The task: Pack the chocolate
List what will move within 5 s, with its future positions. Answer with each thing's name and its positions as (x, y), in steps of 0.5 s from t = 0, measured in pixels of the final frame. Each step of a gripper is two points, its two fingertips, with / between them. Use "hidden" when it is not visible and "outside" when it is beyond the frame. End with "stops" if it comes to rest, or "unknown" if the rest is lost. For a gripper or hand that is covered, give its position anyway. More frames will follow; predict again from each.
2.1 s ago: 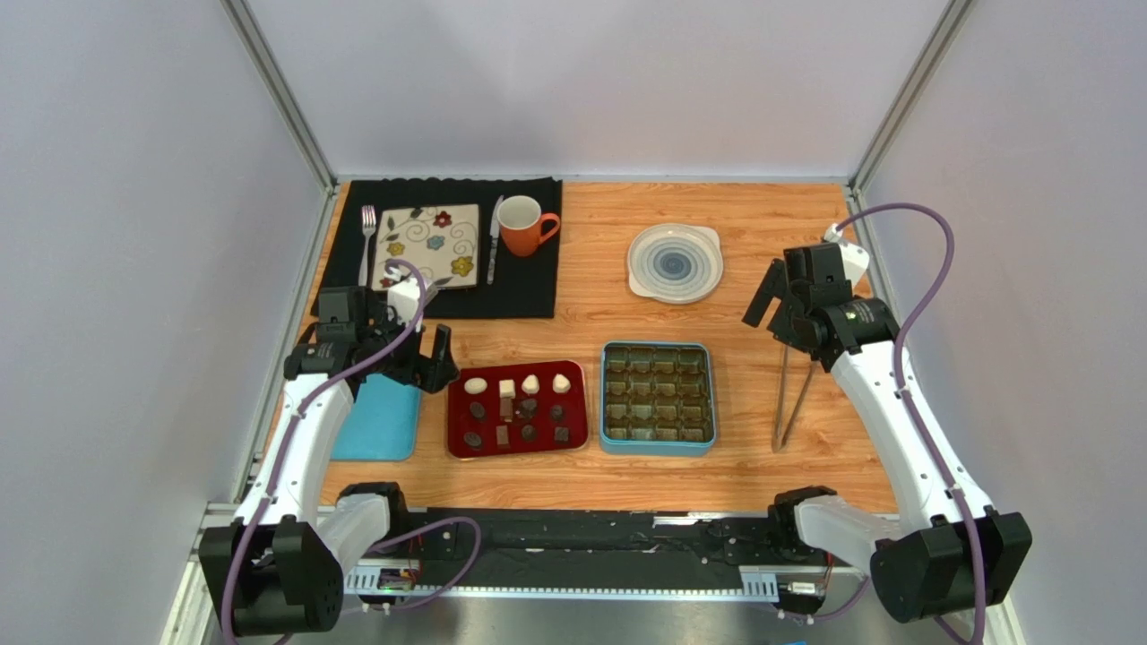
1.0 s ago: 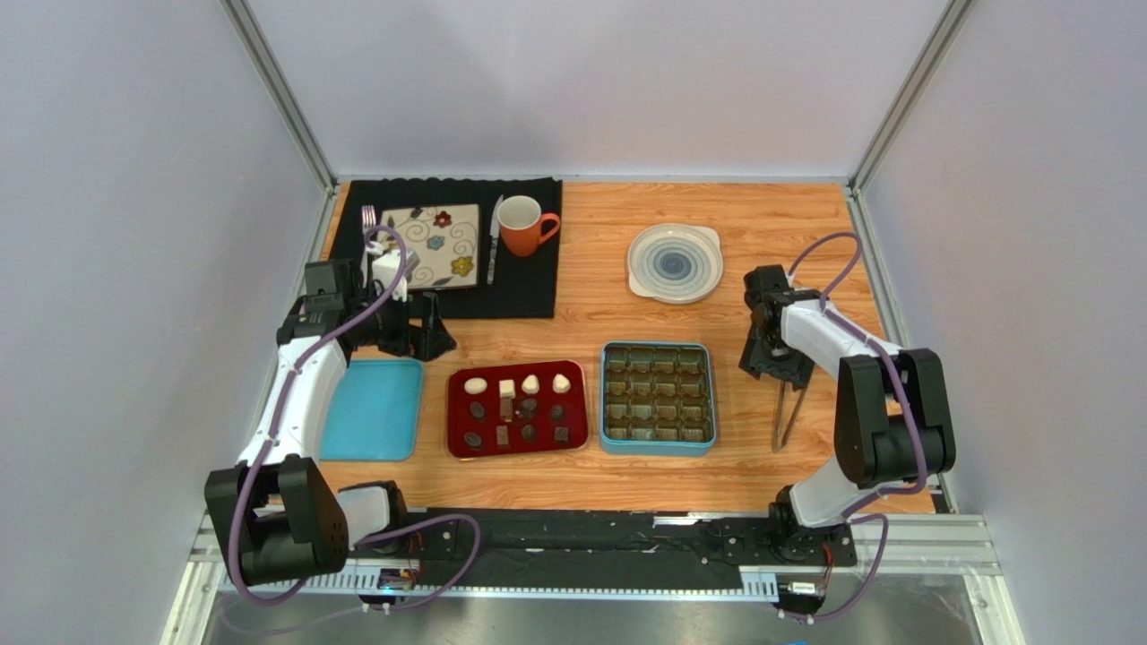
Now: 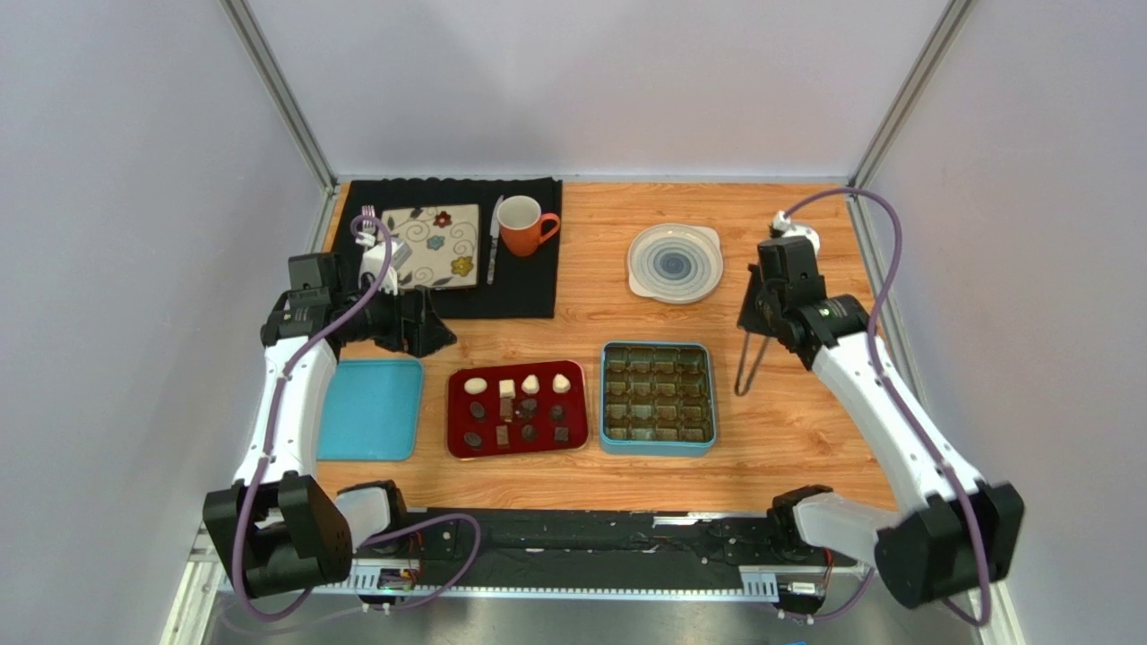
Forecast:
metal tongs: (758, 331) (610, 328) (558, 374) (551, 385) (550, 377) (554, 376) (554, 376) (552, 373) (542, 358) (513, 311) (497, 216)
robot's left gripper: (422, 326)/(455, 336) (454, 313)/(467, 358) (469, 327)/(478, 375) (479, 321)/(485, 368) (482, 341)/(484, 360) (485, 349)/(485, 363) (486, 349)/(487, 378) (491, 370)/(491, 370) (493, 369)/(493, 369) (474, 313)/(474, 313) (458, 221)/(458, 221)
robot's right gripper: (748, 316)/(748, 316) (605, 352)/(605, 352) (567, 400)/(567, 400) (561, 417)/(561, 417) (559, 406)/(559, 406) (563, 403)/(563, 403) (561, 398)/(561, 398) (563, 401)/(563, 401) (567, 397)/(569, 386) (551, 319)/(585, 264) (539, 387)/(572, 354)

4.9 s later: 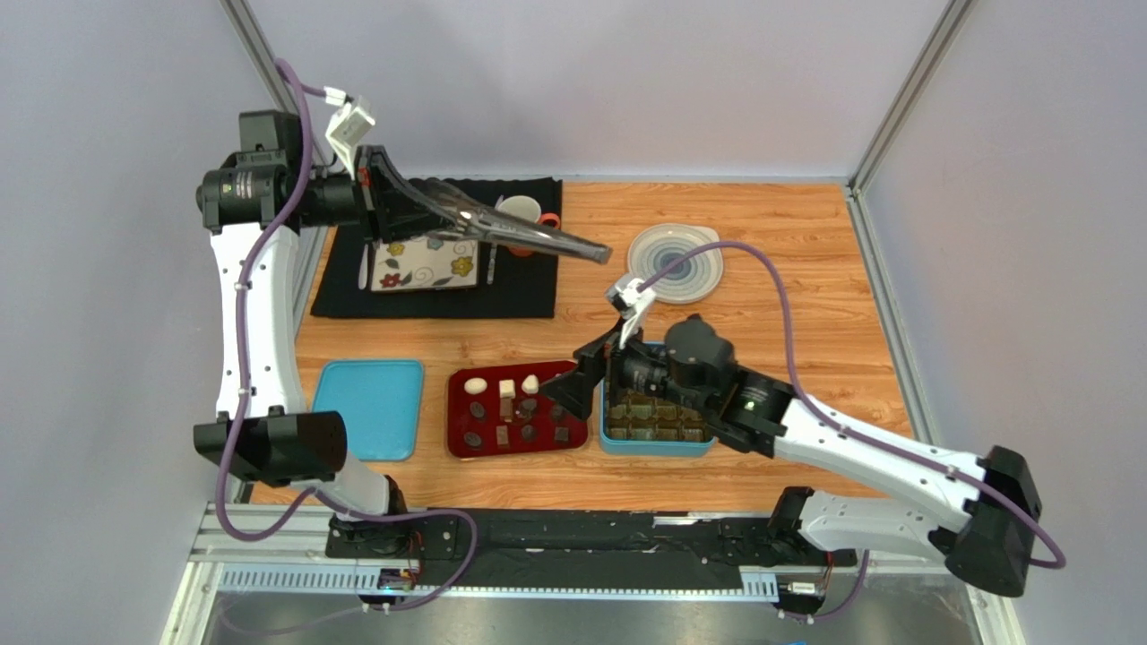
metal tongs: (500, 222) (473, 171) (490, 187) (511, 218) (519, 230) (520, 230) (521, 231) (520, 228) (527, 230) (564, 217) (584, 214)
robot's left gripper: (458, 221)/(458, 221) (437, 174)/(437, 174) (426, 199)/(426, 199) (449, 237)/(449, 237) (453, 246)/(453, 246) (453, 245)/(453, 245) (454, 249)/(454, 249) (452, 248)/(452, 248) (454, 250)/(454, 250) (461, 258)/(461, 262) (464, 263)/(469, 271)
robot's right gripper: (539, 387)/(572, 354) (523, 365)/(552, 327) (518, 309)/(541, 291) (513, 257)/(524, 238) (516, 268)/(526, 249) (521, 263)/(533, 245) (528, 234)/(542, 221) (512, 226)/(525, 216) (524, 228)/(532, 220) (565, 213)/(573, 206) (577, 221)/(586, 214)

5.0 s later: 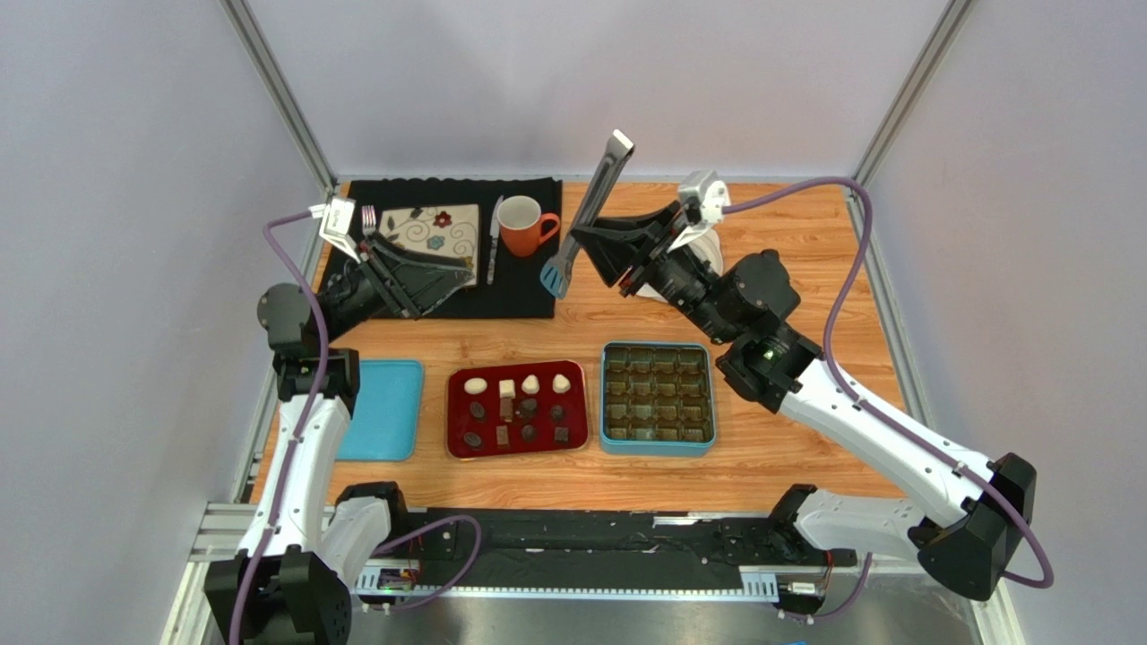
metal tongs: (586, 213) (513, 305) (486, 296) (484, 297) (482, 297) (497, 298) (523, 304) (494, 333) (478, 335) stops
robot's left gripper: (463, 259)/(470, 268) (482, 225)/(497, 241) (482, 254)/(500, 272) (476, 253)/(496, 271) (479, 251)/(498, 267) (475, 243)/(499, 263) (422, 298)/(458, 308) (396, 361)/(427, 362) (402, 368)/(427, 370) stops
robot's right gripper: (573, 228)/(581, 221) (505, 316)/(510, 310) (480, 303)/(484, 299) (473, 306)/(478, 300) (464, 291)/(475, 282) (471, 284)/(475, 280) (505, 293)/(510, 289) (480, 329)/(484, 326) (461, 328)/(466, 324) (459, 333)/(469, 324) (455, 339)/(469, 327)

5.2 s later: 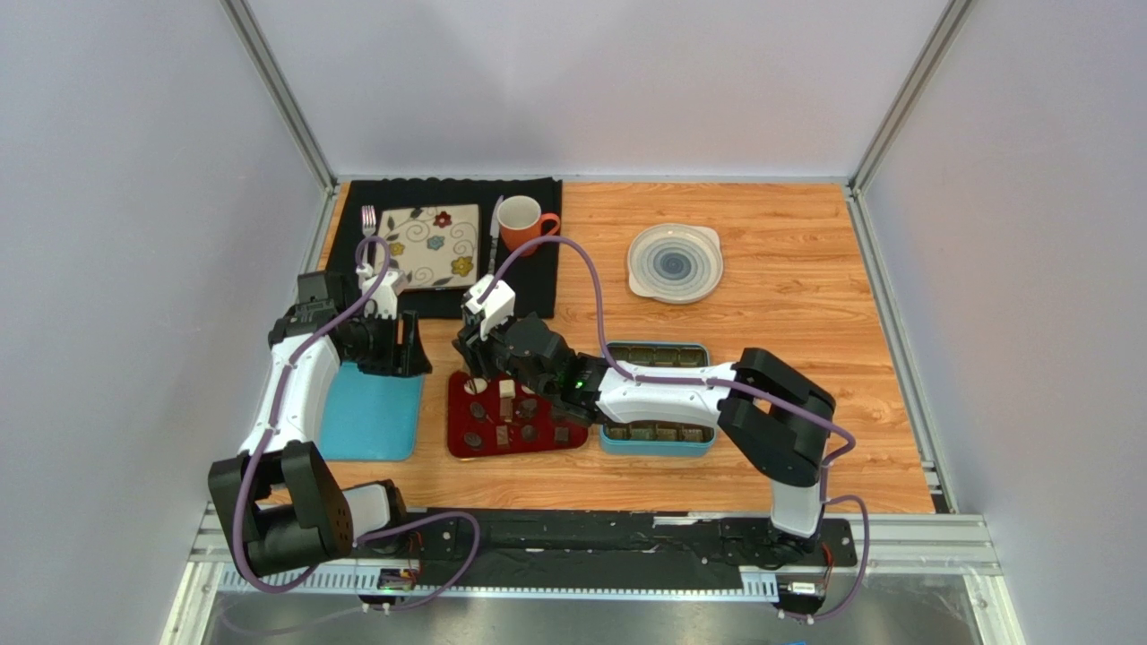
metal tongs: (473, 344) (472, 347) (468, 345) (474, 341) (538, 303) (599, 299) (623, 311) (620, 315) (621, 316) (623, 316) (612, 318)
oval white chocolate: (475, 385) (476, 385) (474, 384) (478, 381) (529, 334) (588, 330) (616, 348) (613, 355) (614, 358) stops
robot's right gripper: (455, 340)/(470, 328) (455, 342)/(471, 328) (453, 347)/(468, 334) (457, 342)/(461, 339) (513, 294)/(517, 290) (615, 290)/(620, 287) (615, 305)/(621, 302) stops

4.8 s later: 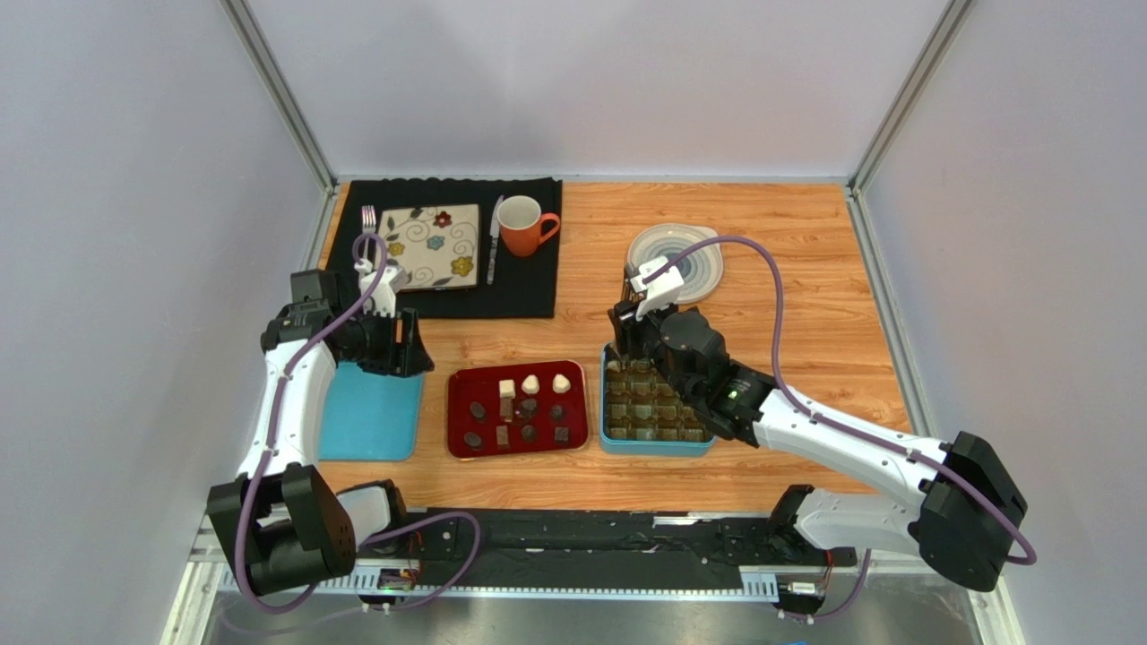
metal tongs: (624, 315) (594, 323) (535, 336) (503, 341) (502, 344) (500, 346) (499, 345) (495, 341) (499, 349) (507, 355) (517, 341)
robot's right gripper: (610, 312)/(628, 304) (587, 318)/(601, 309) (511, 339)/(523, 330) (484, 335)/(497, 325) (483, 339)/(500, 328) (482, 343)/(499, 331) (480, 343)/(497, 332) (474, 339)/(492, 327) (478, 343)/(496, 331) (489, 351)/(505, 341) (493, 338)/(504, 331)

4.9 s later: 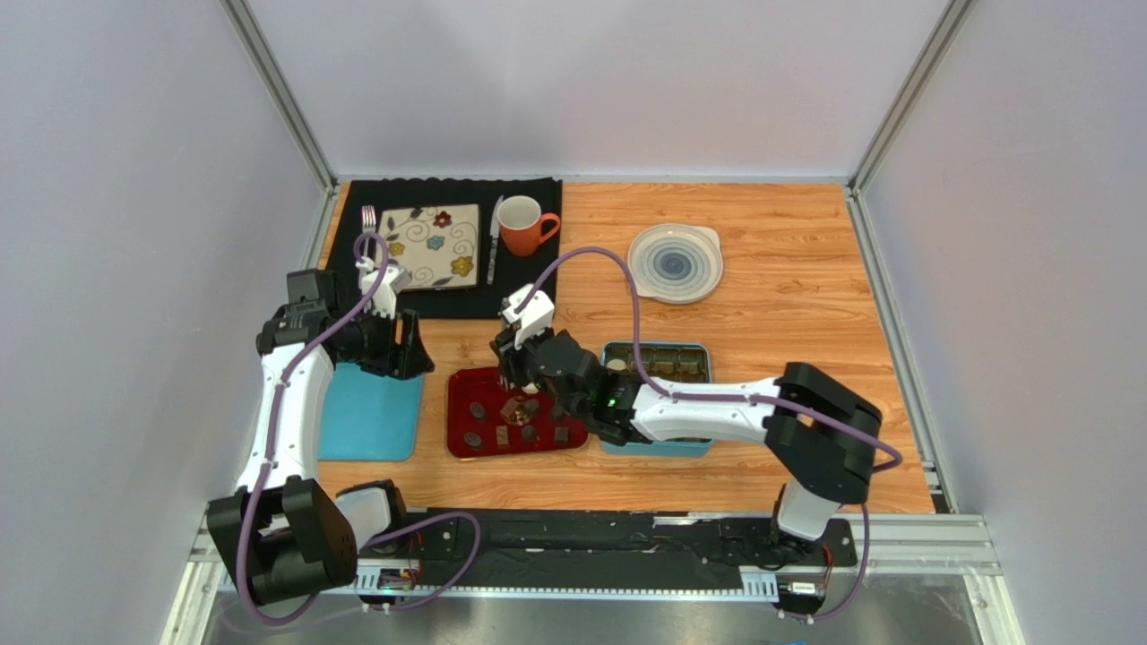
metal tongs: (509, 346) (585, 307) (662, 329) (654, 330) (649, 324) (606, 314) (545, 336) (534, 344) (530, 346) (545, 329) (609, 301)
square white chocolate: (507, 382) (560, 328) (644, 354) (645, 365) (642, 366) hidden hidden (642, 366) (642, 366) (642, 366) hidden
round white chocolate: (530, 383) (530, 383) (530, 383) (530, 383) (530, 383) (530, 383) (530, 383) (530, 383) (530, 385) (544, 367) (590, 328)
robot's right gripper: (493, 342)/(503, 335) (570, 297)/(582, 290) (651, 318)/(663, 314) (642, 323)/(657, 318) (634, 318)/(654, 312) (584, 313)/(601, 304) (527, 338)/(543, 328) (516, 342)/(533, 331) (513, 344)/(529, 335) (522, 326)/(534, 319) (628, 298)/(641, 295)

